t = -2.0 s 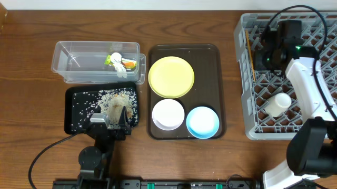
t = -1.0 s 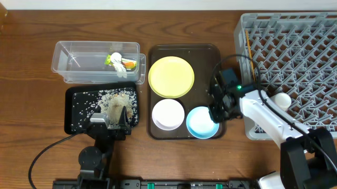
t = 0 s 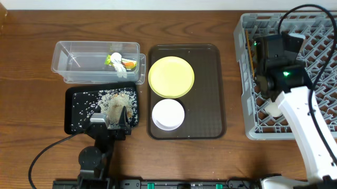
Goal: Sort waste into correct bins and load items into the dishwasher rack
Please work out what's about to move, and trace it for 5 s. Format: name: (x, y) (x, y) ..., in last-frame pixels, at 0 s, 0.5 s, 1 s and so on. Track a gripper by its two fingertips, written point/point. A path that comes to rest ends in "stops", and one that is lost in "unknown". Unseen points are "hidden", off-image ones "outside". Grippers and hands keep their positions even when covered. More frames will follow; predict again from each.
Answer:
light blue bowl: hidden (294, 59) (275, 67) (261, 74) stops
pale pink bowl: (168, 114) (168, 114) (168, 114) (168, 114) (170, 114) (177, 115) (177, 116) (186, 110) (242, 73) (308, 61) (303, 60)
robot's right gripper: (294, 64)/(294, 64) (300, 62)/(300, 62) (271, 65)/(276, 64) (211, 81)/(226, 77) (176, 115)/(183, 113) (184, 111)/(192, 108) (191, 114)/(197, 112) (194, 115)/(194, 115) (266, 65)/(266, 65) (331, 67)/(331, 67) (308, 59)/(308, 59)

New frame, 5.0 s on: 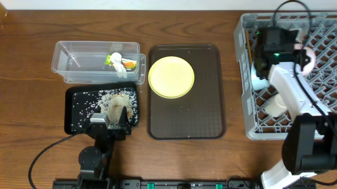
pale pink bowl: (303, 60) (282, 61) (300, 64) (292, 66) (283, 68) (280, 69) (280, 69) hidden (280, 69) (280, 69) hidden
yellow plate: (171, 77) (171, 77) (171, 77) (171, 77) (171, 77) (171, 77) (171, 84) (222, 64) hidden (319, 59) (306, 65)
robot's right gripper: (308, 59)/(308, 59) (289, 59)/(289, 59) (307, 61)/(307, 61) (289, 63)/(294, 61) (247, 64)/(260, 59) (182, 90)/(191, 89) (190, 89)/(190, 89) (240, 66)/(240, 66) outside outside (307, 55)/(321, 53)

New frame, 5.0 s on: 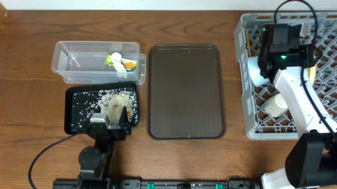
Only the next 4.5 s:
robot's right gripper: (307, 55)/(321, 53) (258, 52)/(279, 47) (191, 92)/(218, 75) (211, 103)/(238, 79) (228, 117)/(256, 98) (224, 122)/(249, 108) (224, 119)/(250, 105) stops

